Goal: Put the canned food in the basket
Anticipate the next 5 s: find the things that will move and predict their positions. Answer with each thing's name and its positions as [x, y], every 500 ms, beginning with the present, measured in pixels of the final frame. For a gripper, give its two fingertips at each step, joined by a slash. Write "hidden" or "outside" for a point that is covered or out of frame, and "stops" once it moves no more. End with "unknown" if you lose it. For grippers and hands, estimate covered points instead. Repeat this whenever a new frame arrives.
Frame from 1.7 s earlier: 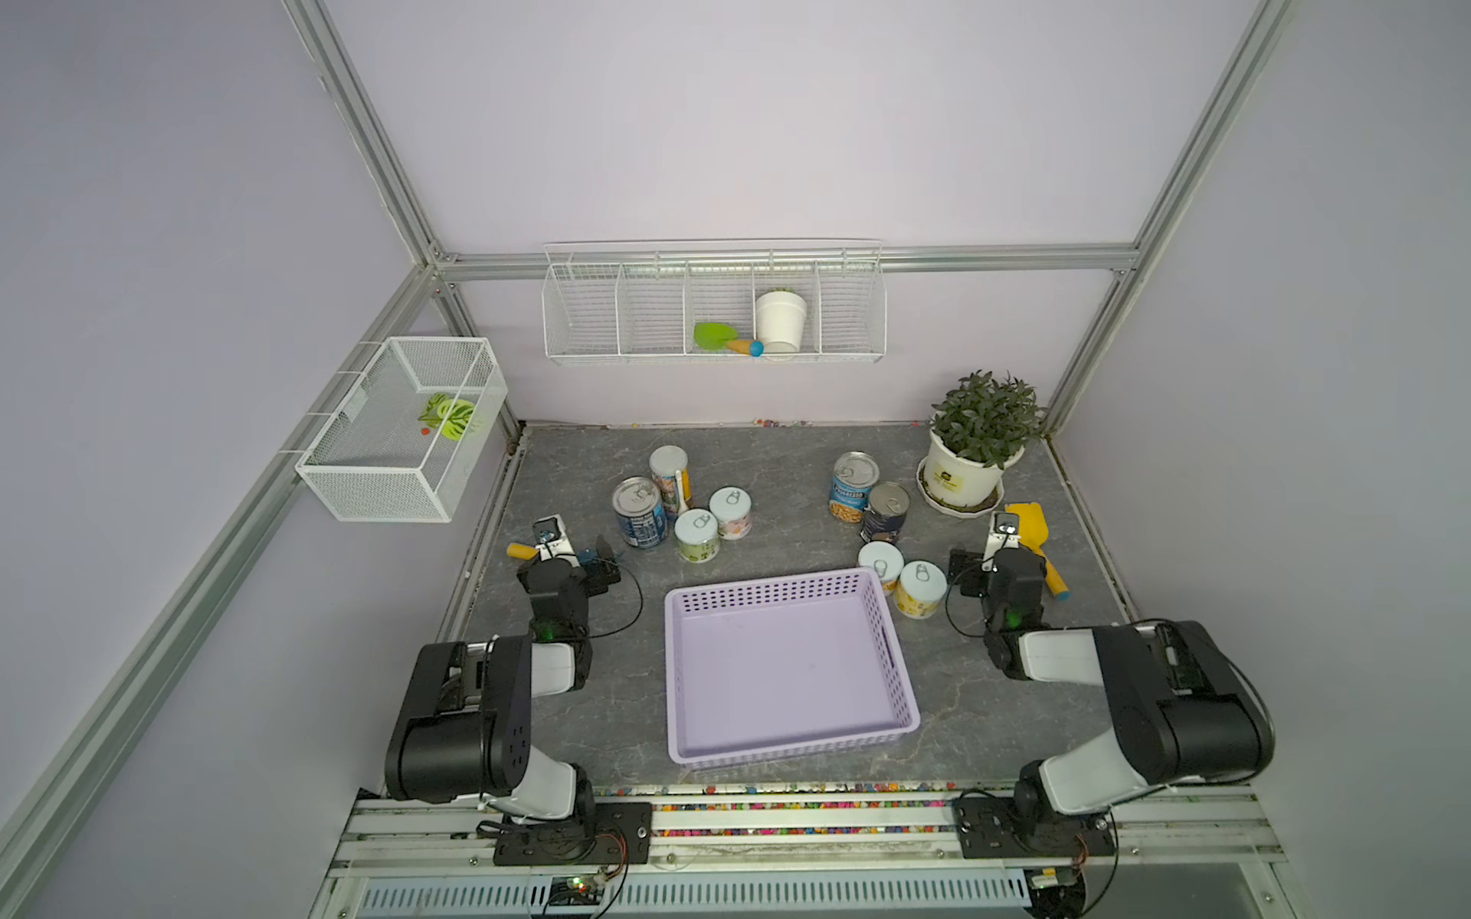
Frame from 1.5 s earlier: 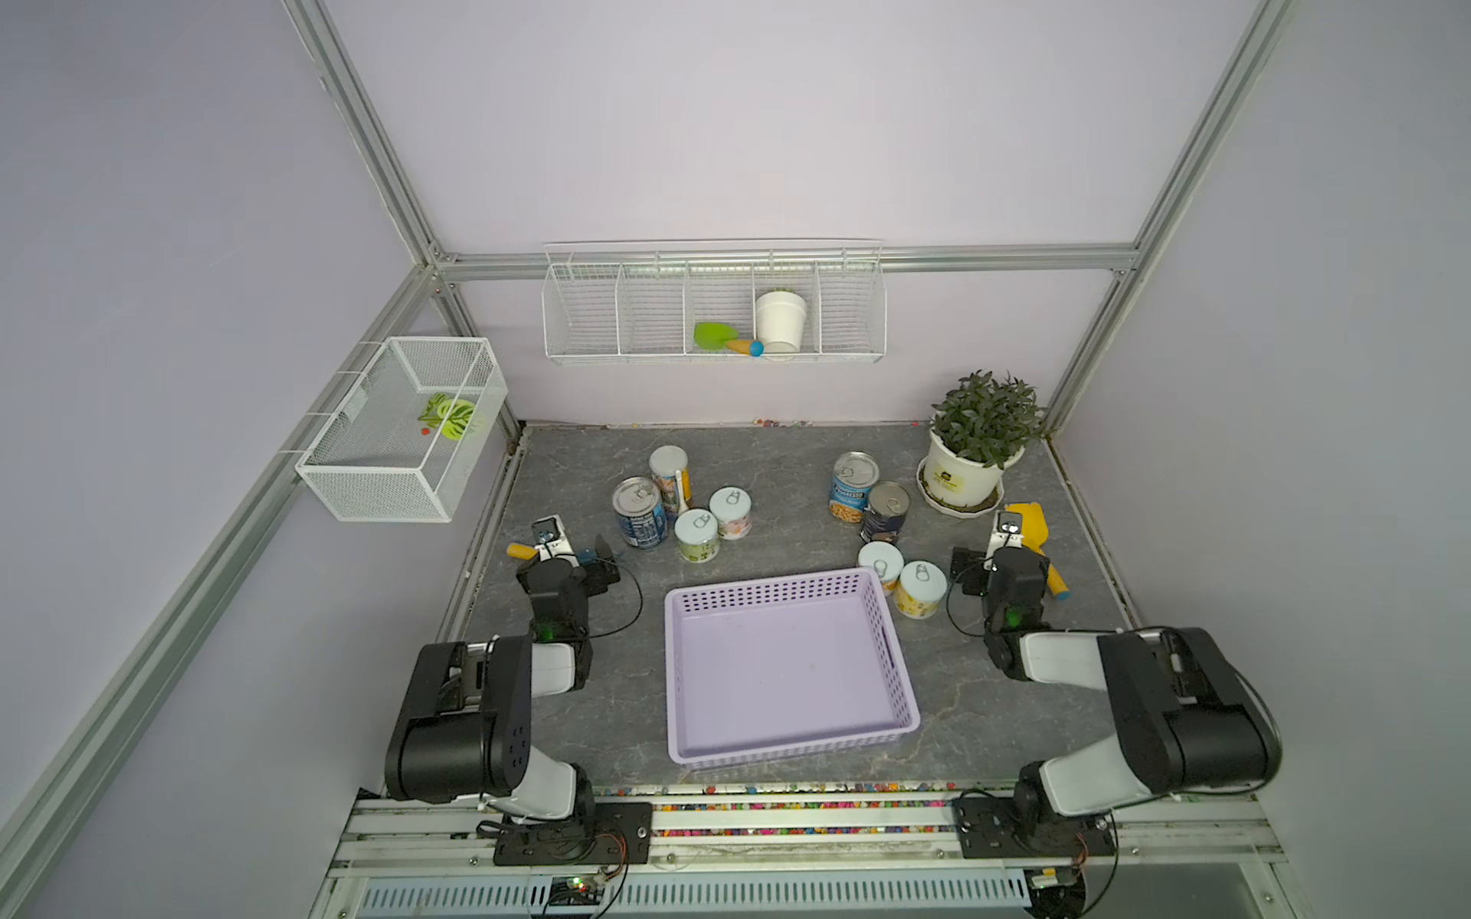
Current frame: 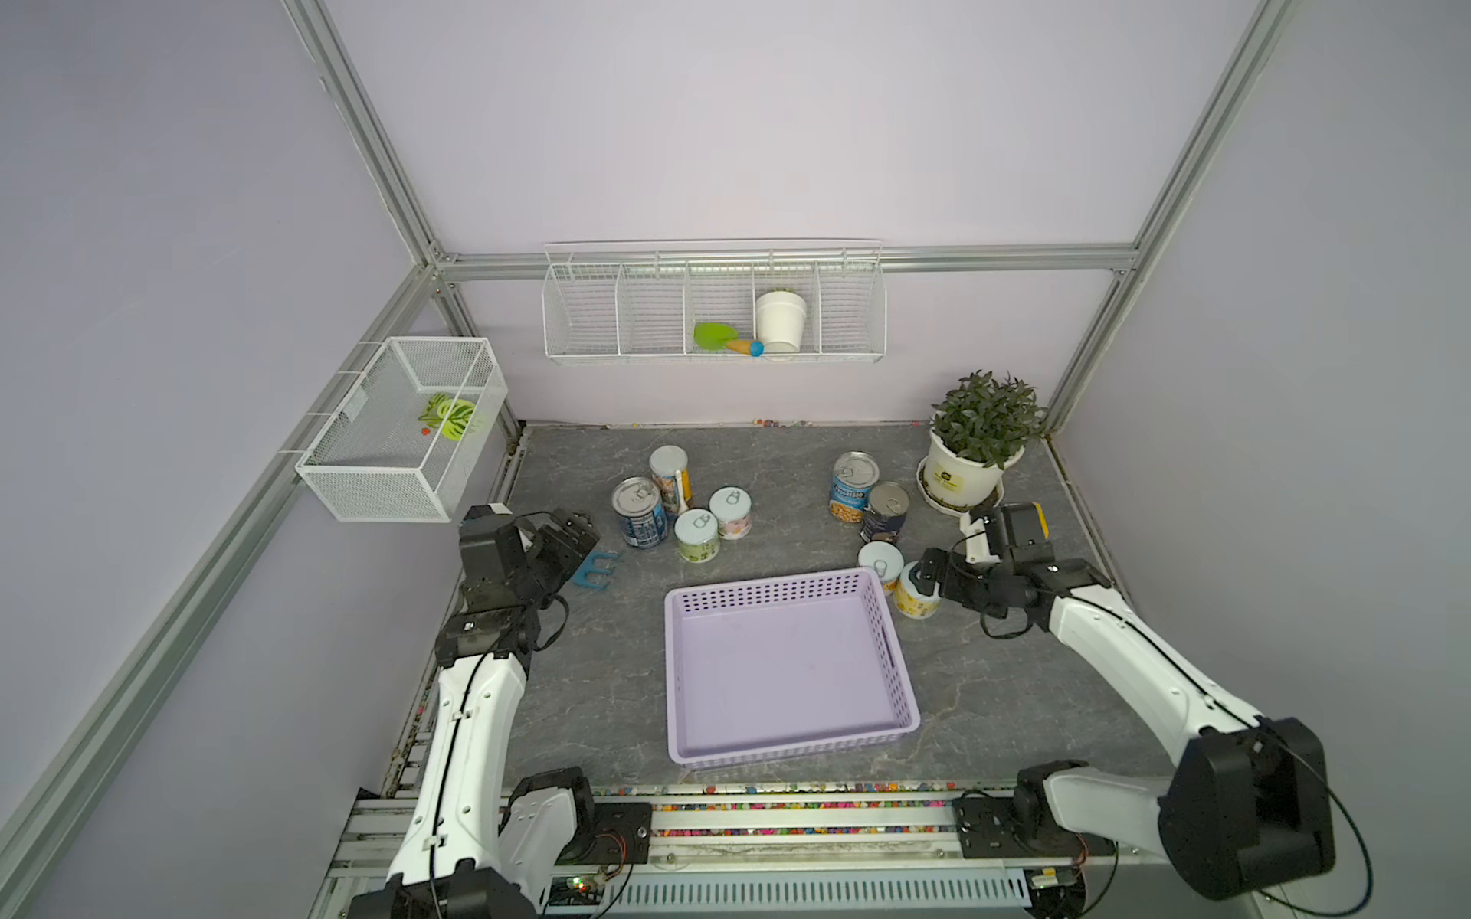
purple plastic basket: [788, 664] [788, 664] [793, 664] [782, 639] [777, 627] stops
small yellow can: [919, 590] hidden hidden [917, 590] [917, 590] [917, 590] [917, 590] [917, 590] [928, 589] [903, 561] [850, 563]
right gripper: [917, 586]/[928, 551] [873, 609]/[883, 577] [876, 607]/[878, 579] [869, 592]/[873, 570] [873, 581]/[876, 547] [885, 583]/[897, 550] [896, 587]/[921, 563] [899, 586]/[935, 576] [910, 584]/[949, 577] [889, 563]/[922, 549] [833, 564]/[871, 553]

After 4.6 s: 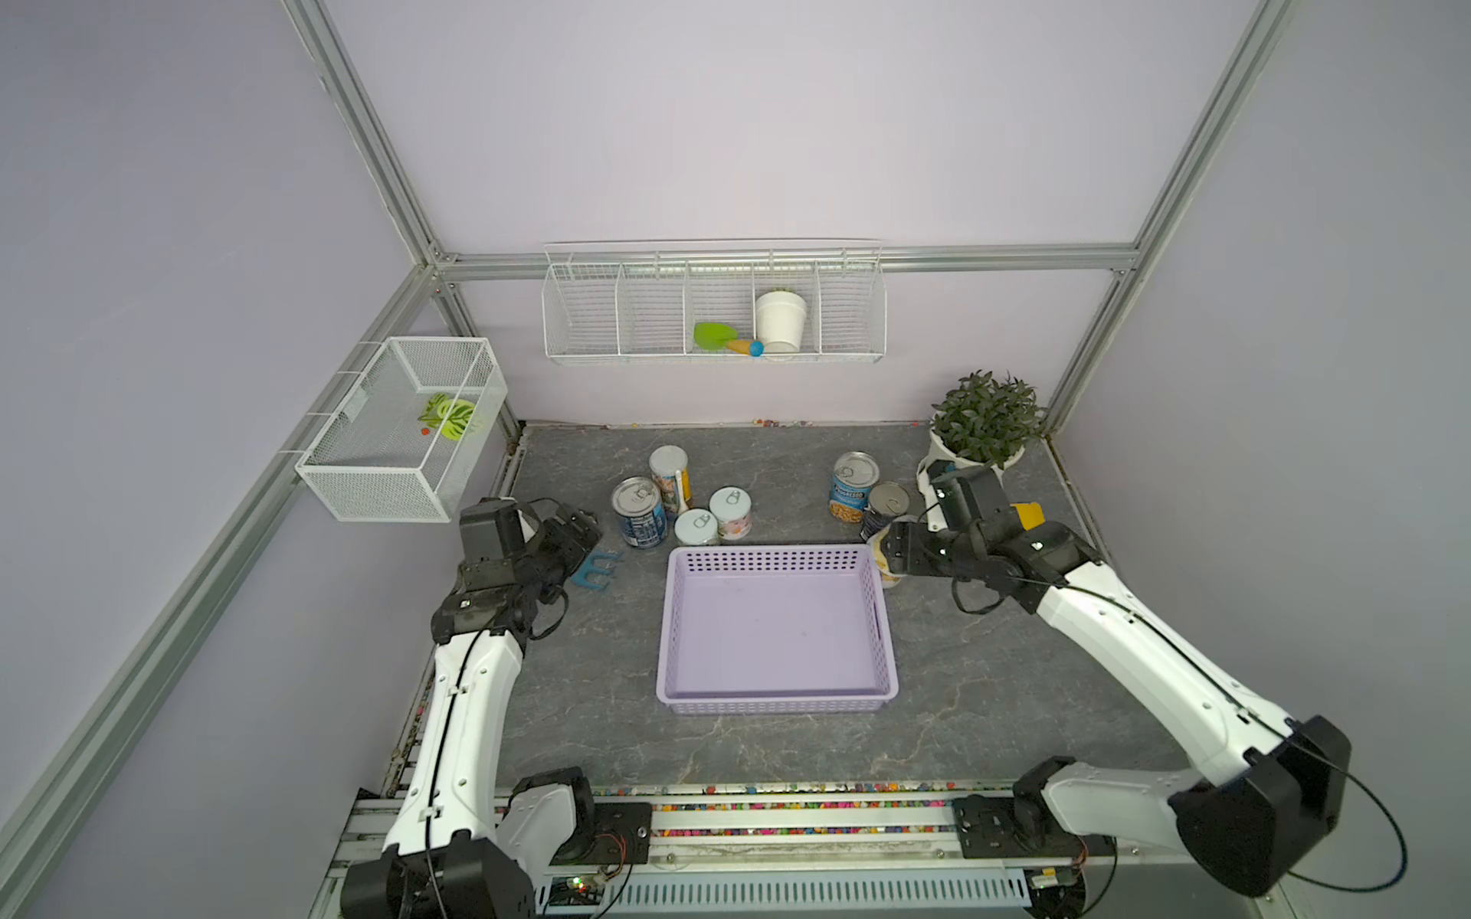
small yellow can: [896, 554] [839, 565] [843, 579] stops
left gripper: [568, 508]/[602, 535] [577, 505]/[607, 533] [577, 505]/[607, 533] [577, 505]/[607, 533] [579, 505]/[608, 532] [583, 504]/[611, 531] [631, 490]/[675, 506] [623, 502]/[672, 507] [621, 505]/[671, 508] [616, 505]/[667, 510] [604, 505]/[653, 510]
right gripper: [883, 558]/[915, 542] [821, 565]/[860, 556] [823, 579]/[864, 570] [821, 582]/[864, 571] [819, 582]/[866, 570] [817, 578]/[870, 566] [826, 566]/[869, 548] [842, 571]/[869, 540] stops

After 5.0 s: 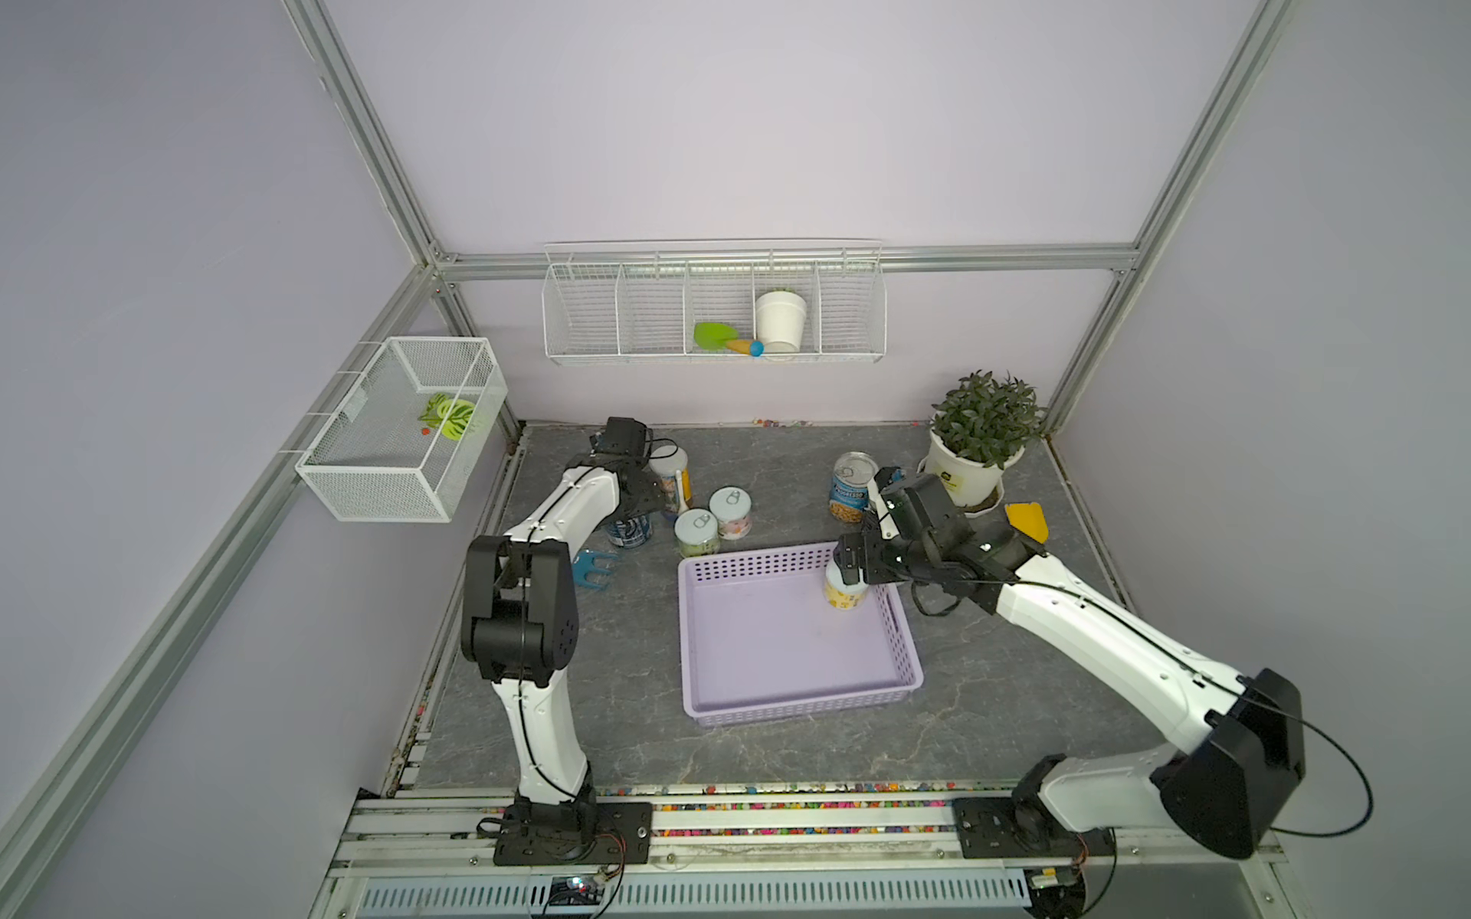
large blue can: [628, 515] [621, 525] [647, 524] [698, 529] [719, 575] [729, 592] [724, 589] [720, 583] stops
left gripper: [604, 505]/[653, 510] [598, 514]/[648, 519] [624, 514]/[675, 518] [677, 522]/[728, 526] [697, 570]/[749, 573] [706, 586]/[759, 588] [705, 580]/[758, 588] [701, 573]/[755, 581] [695, 568]/[752, 573] [684, 546]/[740, 552] [648, 539]/[692, 570]
right gripper: [839, 572]/[864, 538] [839, 572]/[864, 538] [840, 572]/[864, 538] [846, 570]/[867, 535] [872, 561]/[882, 523] [882, 558]/[889, 519] [883, 558]/[890, 519] [883, 558]/[890, 519] [885, 556]/[890, 517] [877, 524]/[897, 491] [864, 499]/[913, 492]

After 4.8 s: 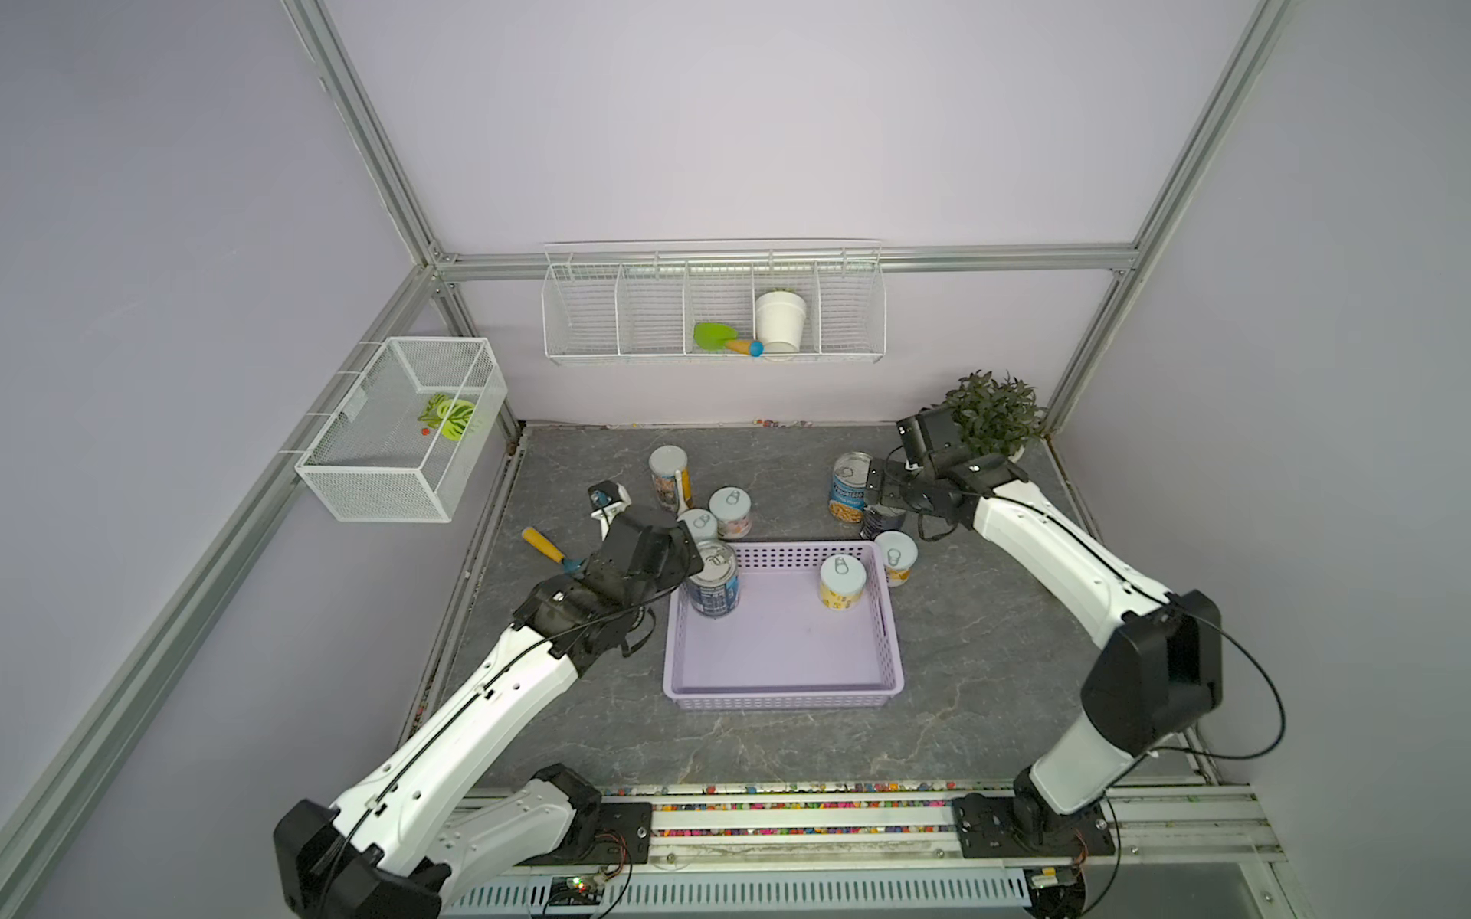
dark navy can: [885, 512] [885, 512] [885, 512] [885, 512] [888, 509] [879, 509] [862, 528] [842, 604] stops
left gripper: [655, 533]/[701, 563] [637, 547]/[678, 581] stops
right gripper: [867, 499]/[912, 487] [860, 501]/[915, 499] [863, 501]/[911, 502] [864, 501]/[910, 503] [869, 496]/[914, 498] [863, 498]/[905, 498] [848, 521]/[889, 518] [827, 597]/[869, 593] [825, 608]/[873, 606] [825, 603]/[877, 601] [823, 597]/[879, 594]

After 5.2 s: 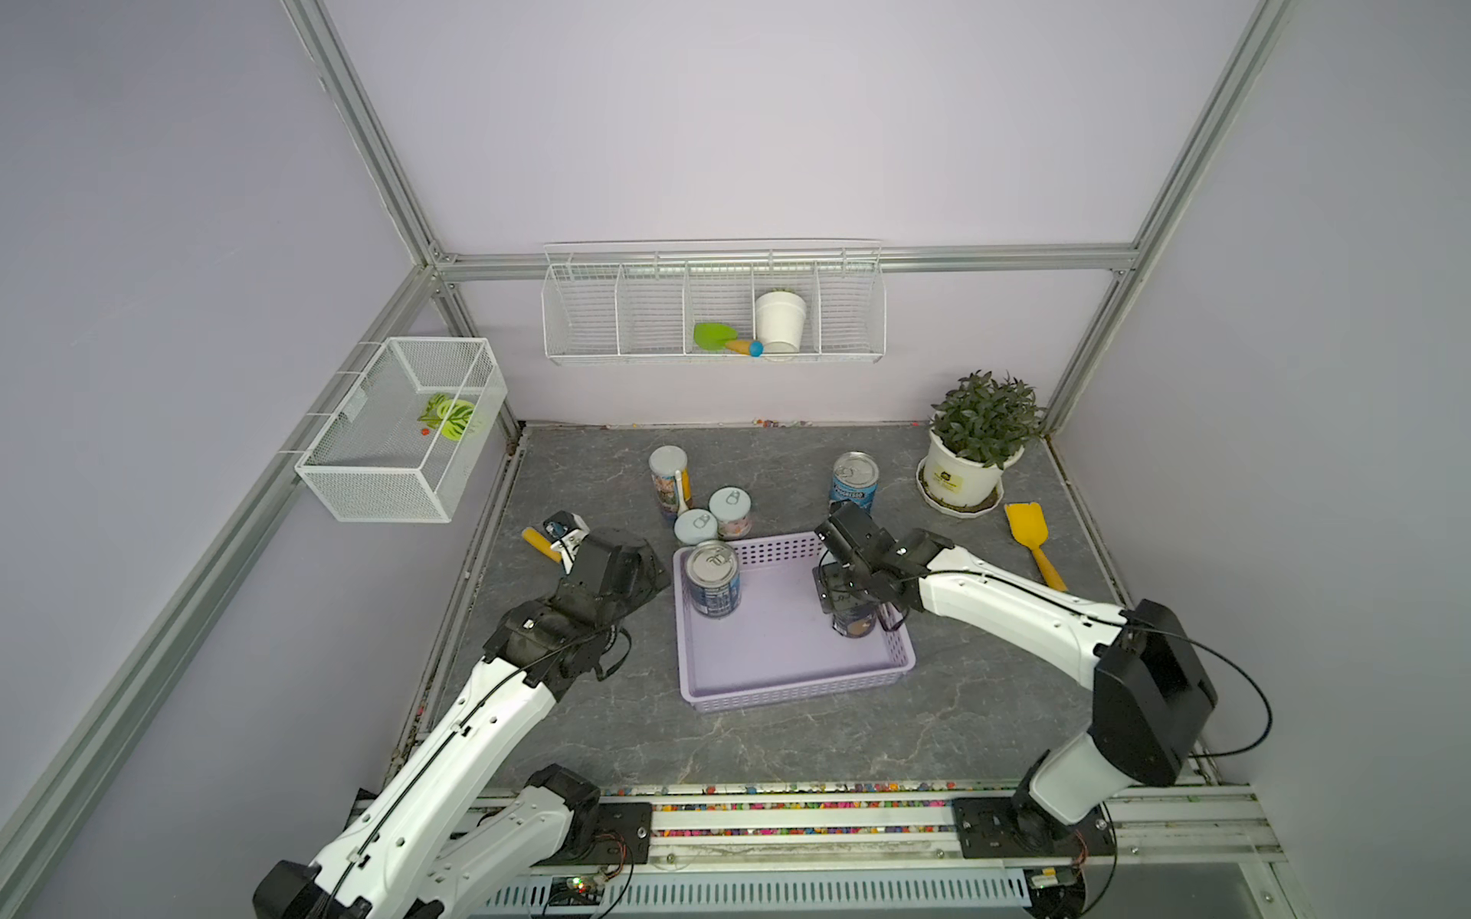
tall yellow can with white lid: [671, 480] [671, 480] [671, 480] hidden [671, 480] [671, 480] [671, 480] [667, 486] [665, 498] [659, 541] [709, 607]
left gripper: [628, 545]/[669, 579] [625, 535]/[662, 574] [646, 499]/[685, 531] [663, 472]/[713, 482] [655, 460]/[708, 464] [657, 461]/[710, 464] [655, 466]/[699, 469] [651, 470]/[693, 473] [649, 482]/[690, 486] [641, 527]/[683, 533] [685, 595]/[726, 602]
right gripper: [821, 597]/[880, 593] [818, 595]/[880, 586] [839, 588]/[869, 558] stops

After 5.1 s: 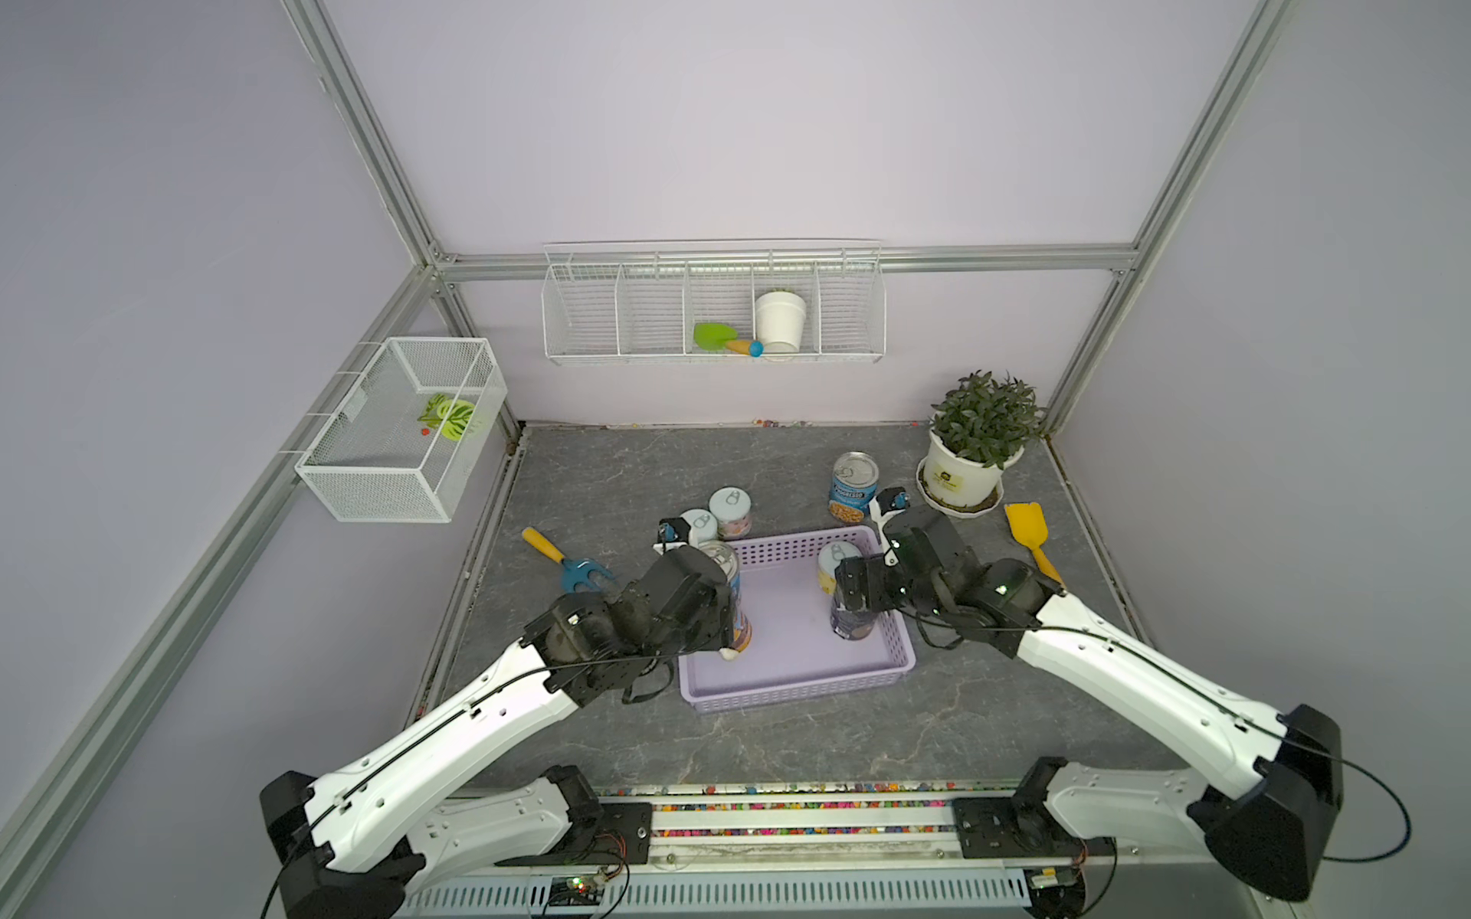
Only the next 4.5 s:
left gripper: [696, 609]/[738, 616] [713, 607]/[754, 611] [708, 608]/[750, 613] [699, 607]/[743, 611] [686, 595]/[742, 605] [663, 598]/[708, 622] [657, 608]/[701, 636] stops
right gripper: [839, 597]/[864, 565] [837, 597]/[864, 565] [837, 597]/[864, 565] [837, 597]/[864, 565] [840, 566]/[868, 535] [841, 482]/[882, 471] [823, 470]/[880, 470] stops

